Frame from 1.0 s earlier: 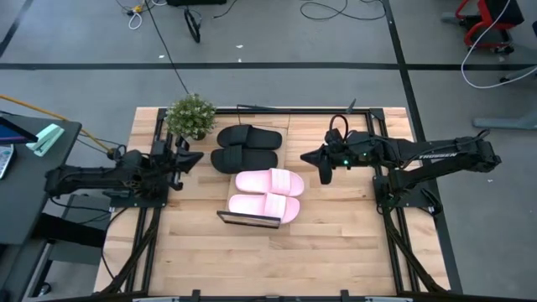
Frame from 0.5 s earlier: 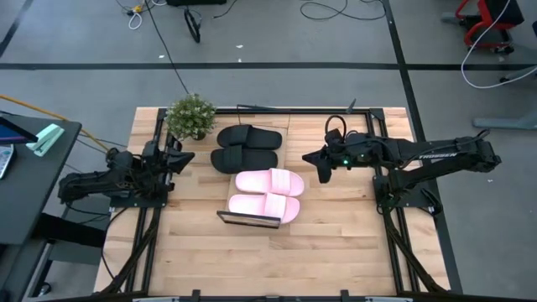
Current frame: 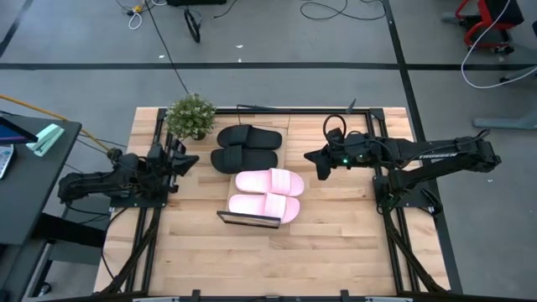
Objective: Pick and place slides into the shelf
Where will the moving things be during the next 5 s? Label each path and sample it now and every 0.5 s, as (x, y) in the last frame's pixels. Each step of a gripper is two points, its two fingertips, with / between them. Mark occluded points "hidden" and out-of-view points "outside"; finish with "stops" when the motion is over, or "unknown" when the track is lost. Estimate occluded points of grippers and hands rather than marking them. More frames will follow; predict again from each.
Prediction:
robot's left gripper: (199, 158)/(199, 158) (207, 167)/(207, 167) (210, 175)/(210, 175) stops
robot's right gripper: (304, 156)/(304, 156) (304, 156)/(304, 156) (305, 156)/(305, 156) (307, 160)/(307, 160) (324, 165)/(324, 165) (336, 168)/(336, 168) (337, 172)/(337, 172) (334, 182)/(334, 182) stops

